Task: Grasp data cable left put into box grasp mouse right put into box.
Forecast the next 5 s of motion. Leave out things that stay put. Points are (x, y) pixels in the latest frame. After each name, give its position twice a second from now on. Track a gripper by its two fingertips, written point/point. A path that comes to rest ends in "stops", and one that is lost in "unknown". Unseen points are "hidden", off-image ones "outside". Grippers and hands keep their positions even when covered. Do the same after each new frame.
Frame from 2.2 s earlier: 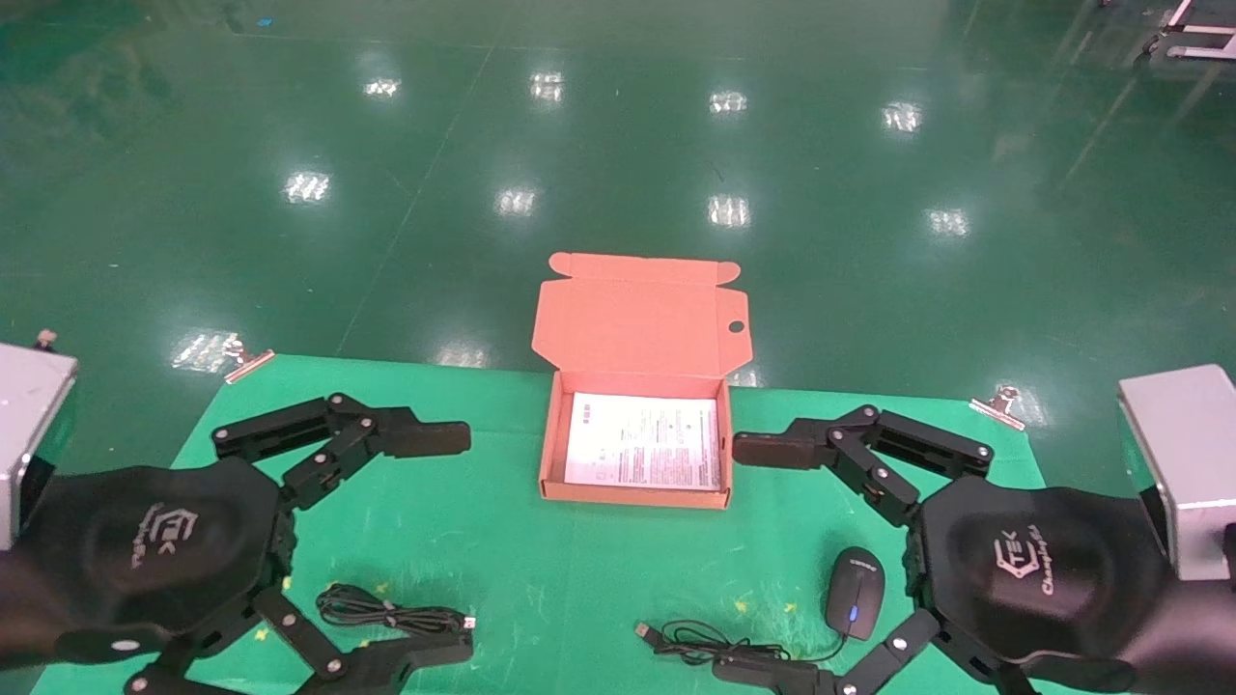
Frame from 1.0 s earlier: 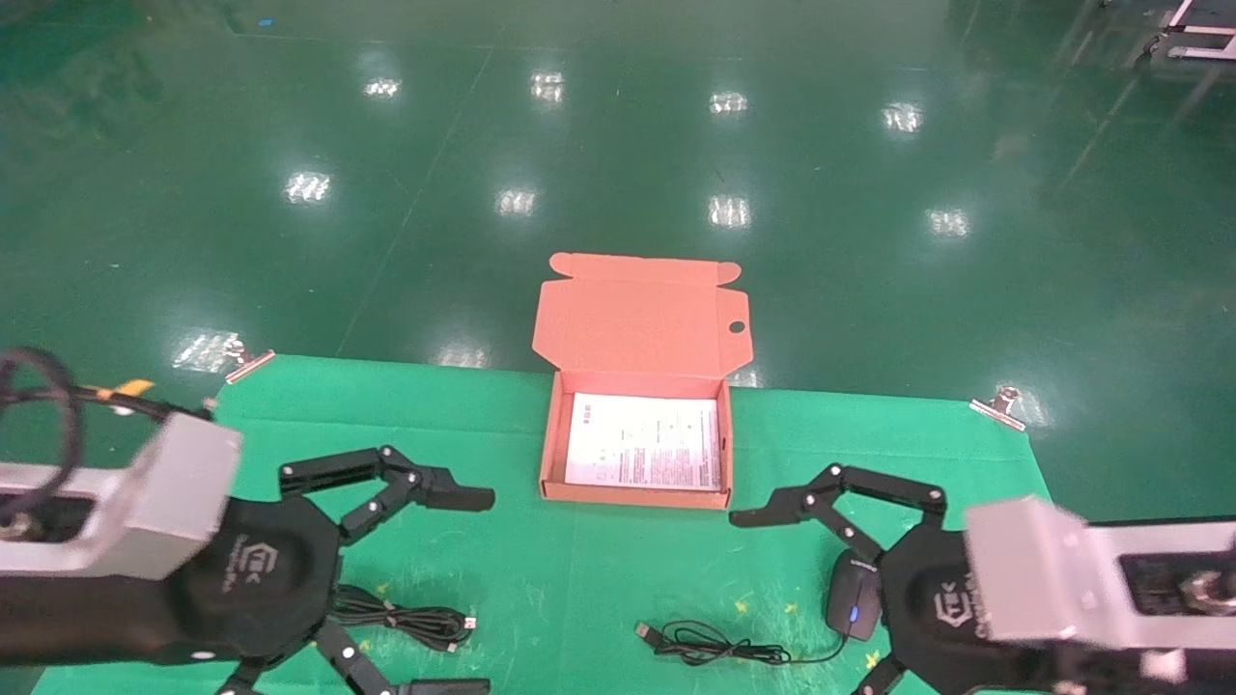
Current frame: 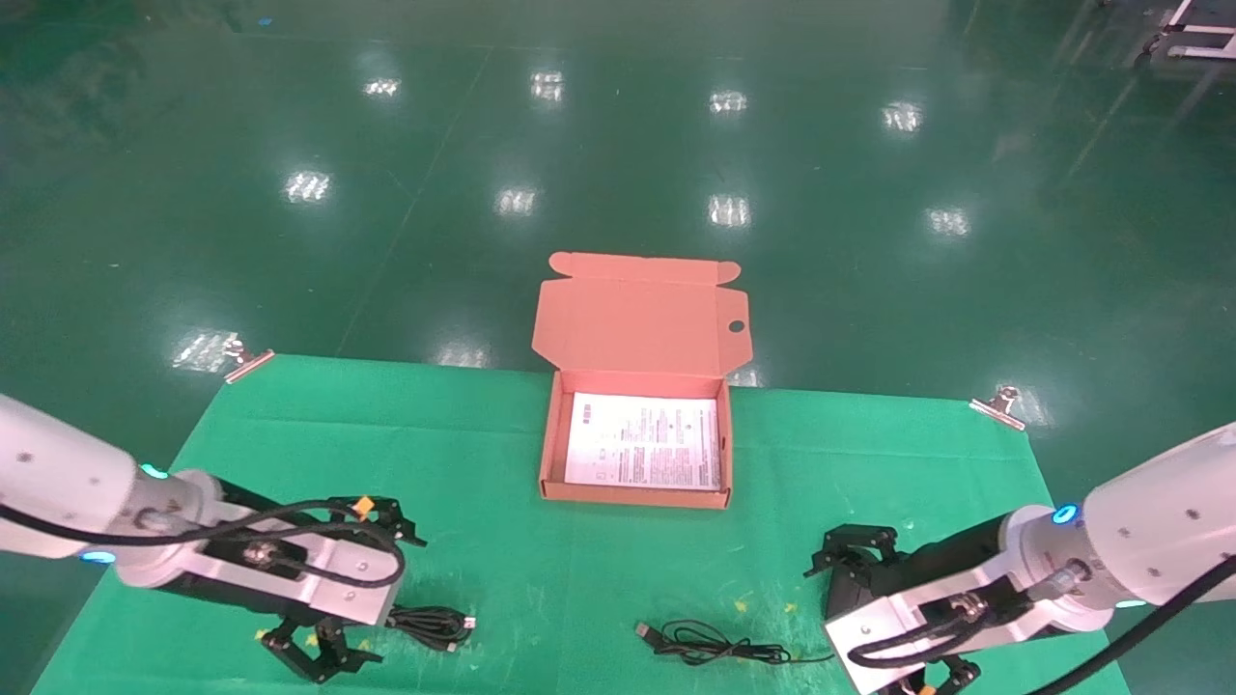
coiled black data cable: (398, 616) (398, 616) (398, 616) (398, 616) (398, 616) (398, 616) (402, 618) (403, 617) (399, 508) (426, 335) (458, 210)
black wired mouse: (852, 595) (852, 595) (852, 595) (852, 595) (852, 595) (852, 595) (852, 595) (852, 593) (846, 528) (764, 340) (650, 250)
robot's left gripper: (379, 667)/(417, 574) (368, 664)/(400, 580) (382, 661)/(400, 582) (379, 659)/(394, 581) (375, 659)/(389, 583) (381, 650)/(392, 592) (388, 634)/(392, 610) (389, 623)/(390, 614) (380, 521)/(381, 514) (410, 358)/(410, 352) (434, 230)/(433, 222)
robot's right gripper: (861, 690)/(811, 598) (831, 688)/(793, 601) (784, 684)/(760, 600) (768, 678)/(746, 598) (767, 680)/(746, 603) (762, 671)/(745, 611) (754, 655)/(747, 628) (754, 638)/(752, 630) (789, 507)/(789, 503) (761, 278)/(761, 273) (658, 139)/(658, 134)

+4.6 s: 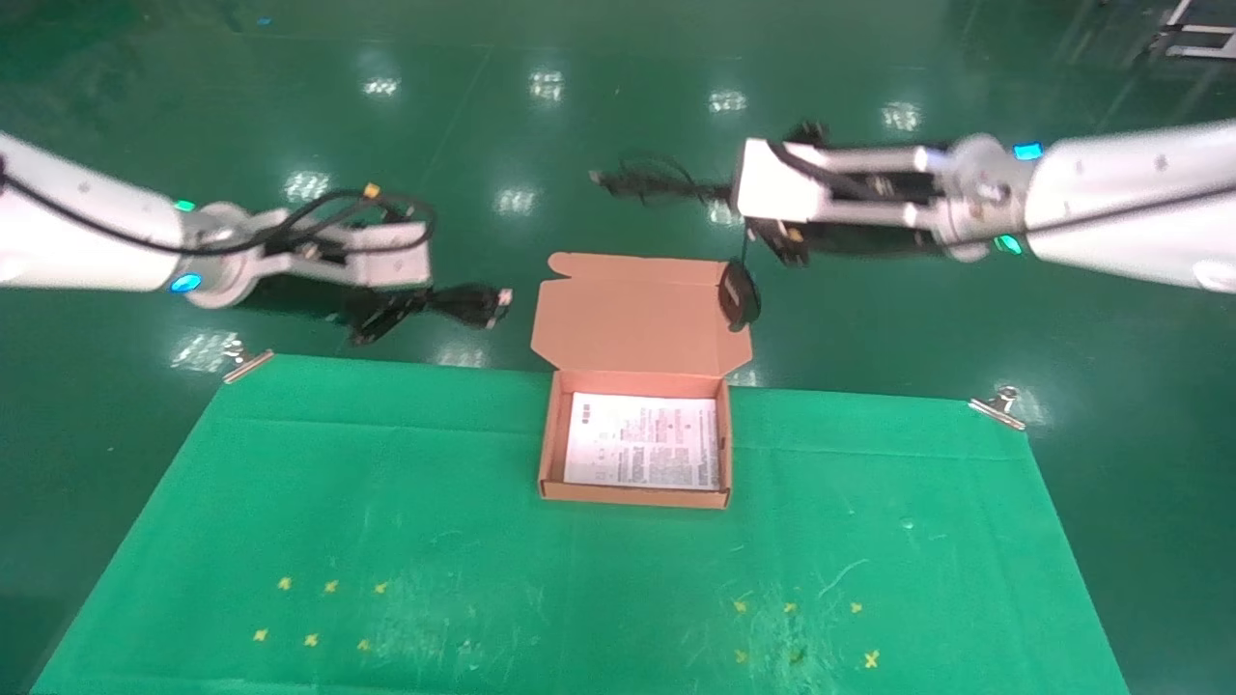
coiled black data cable: (436, 301) (463, 187) (420, 226) (371, 243) (361, 248) (361, 249) (395, 268) (449, 299) (550, 356) (616, 394) (623, 414)
black wired mouse: (738, 291) (628, 239) (639, 283) (630, 329) (605, 397) (619, 448) (627, 459) stops
robot's left gripper: (418, 330)/(418, 323) (435, 213)/(434, 206) (396, 228)/(395, 221) (337, 253)/(336, 247) (330, 257)/(330, 250) (330, 258)/(329, 251) (338, 262)/(337, 256) (439, 299)/(439, 293) (560, 356)/(560, 350) (608, 398)/(609, 393) (606, 400)/(607, 389)
robot's right gripper: (739, 238)/(739, 233) (645, 129)/(646, 124) (619, 153)/(619, 148) (588, 228)/(588, 224) (575, 312)/(576, 308) (611, 370)/(612, 366) (636, 407)/(637, 403) (684, 372)/(687, 356) (821, 335)/(836, 284) (887, 344)/(912, 266) (890, 344)/(917, 261)

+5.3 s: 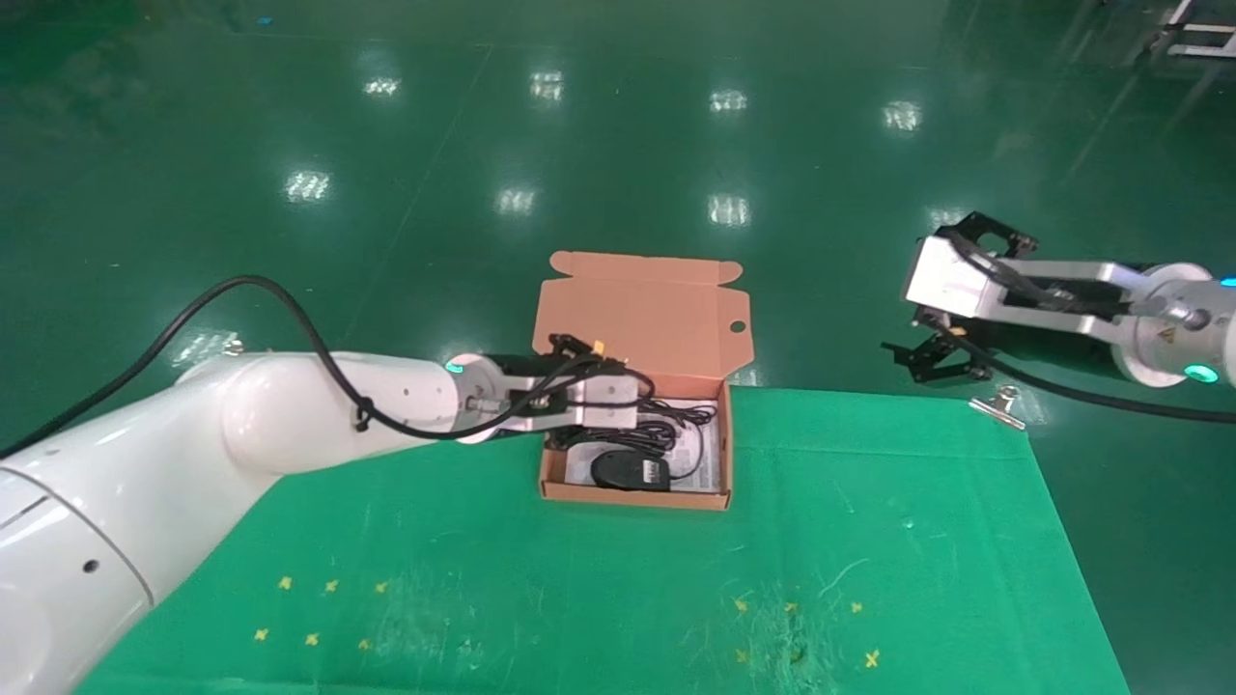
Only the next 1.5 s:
robot's left gripper: (599, 362)/(600, 340) (584, 299)/(581, 250) (588, 377)/(569, 309) (590, 422)/(561, 347)
robot's right gripper: (900, 305)/(929, 218) (922, 268)/(948, 175) (855, 371)/(881, 285) (793, 452)/(819, 365)

